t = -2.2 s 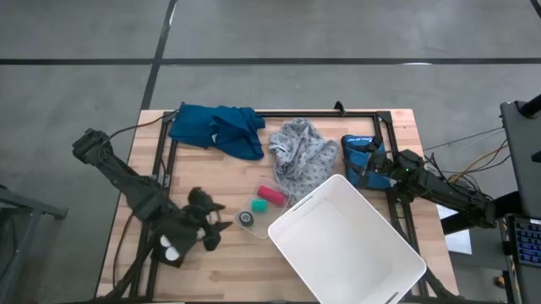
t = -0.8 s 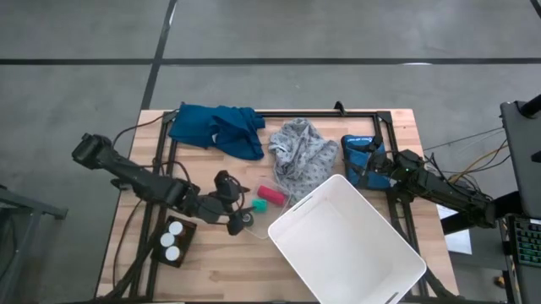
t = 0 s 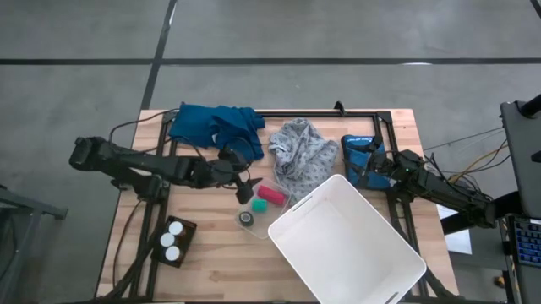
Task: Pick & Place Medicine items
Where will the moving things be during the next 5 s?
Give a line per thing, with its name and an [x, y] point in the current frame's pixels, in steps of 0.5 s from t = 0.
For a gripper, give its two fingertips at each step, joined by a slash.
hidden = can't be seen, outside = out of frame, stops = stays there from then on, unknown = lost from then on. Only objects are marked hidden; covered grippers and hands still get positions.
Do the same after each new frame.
robot's left gripper: [253, 161]/[262, 178] [250, 160]/[260, 177] [240, 153]/[253, 171] [229, 144]/[242, 159] [220, 127]/[233, 142] [225, 131]/[236, 145] [227, 117]/[237, 132] [226, 117]/[234, 132] [226, 115]/[235, 130] [229, 118]/[237, 133] [227, 120]/[235, 134]

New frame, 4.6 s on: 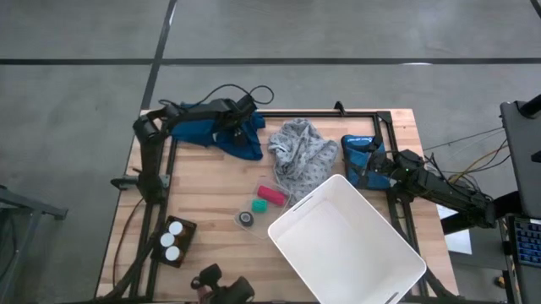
teal shirt: [220, 130] [220, 130] [220, 130] [220, 130] [228, 135] [242, 134] [257, 146] [266, 165] [283, 182] [298, 201] [303, 225]
robot's left gripper: [230, 118]/[237, 133] [227, 120]/[235, 134] [228, 125]/[232, 132] [229, 126]/[232, 130] [234, 122]/[237, 126] [242, 122]/[245, 127] [249, 128]/[252, 135] [265, 140]/[267, 150] [287, 166]/[285, 177] [313, 187]/[310, 197] [313, 214]/[309, 223]

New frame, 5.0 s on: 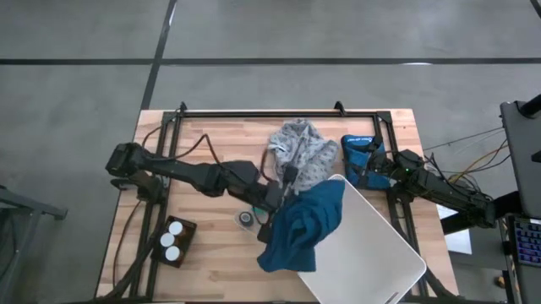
teal shirt: [303, 225] [306, 230] [309, 233] [311, 230] [313, 229] [321, 239] [328, 248] stops
robot's left gripper: [313, 214]/[309, 223] [310, 219]/[307, 227] [319, 225]/[316, 233] [319, 226]/[316, 233] [320, 222]/[315, 236] [322, 218]/[314, 240] [323, 218]/[315, 240] [318, 199]/[311, 224] [297, 175]/[293, 188] [264, 163]/[261, 172] [226, 171]/[224, 179]

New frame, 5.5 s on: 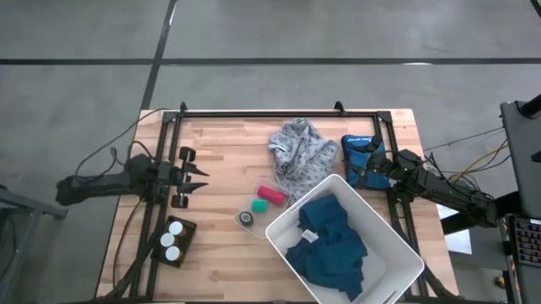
robot's left gripper: [209, 176]/[207, 184] [212, 167]/[213, 174] stops
robot's right gripper: [342, 159]/[346, 147] [342, 159]/[346, 147] [342, 159]/[346, 147] [342, 159]/[346, 147] [342, 159]/[346, 147] [342, 159]/[346, 147] [342, 159]/[346, 147] [342, 158]/[346, 147] [352, 145]/[357, 132] [334, 133]/[344, 117] [313, 124]/[325, 110]

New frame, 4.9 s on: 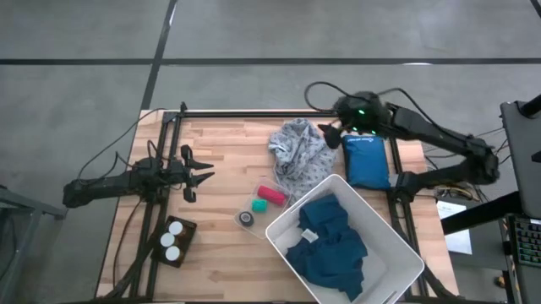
robot's right gripper: [318, 126]/[330, 112] [297, 124]/[309, 111] [296, 131]/[307, 117] [296, 139]/[305, 127] [321, 152]/[331, 137] [298, 161]/[305, 148] [321, 141]/[330, 127] [319, 135]/[328, 121] [340, 149]/[349, 133] [338, 157]/[348, 143] [336, 162]/[345, 150]

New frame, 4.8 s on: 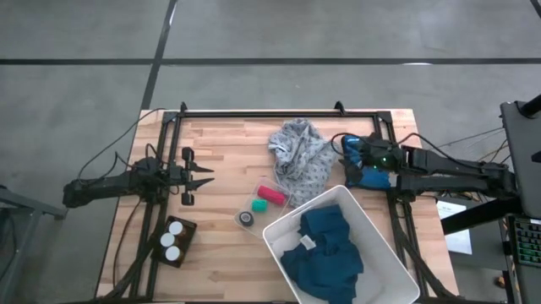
robot's right gripper: [339, 160]/[348, 147] [333, 158]/[343, 146] [328, 159]/[339, 144] [320, 153]/[331, 138] [316, 160]/[326, 145] [314, 162]/[323, 148] [315, 160]/[325, 146] [318, 158]/[324, 150] [321, 154]/[321, 154] [320, 149]/[320, 149] [330, 141]/[330, 141]

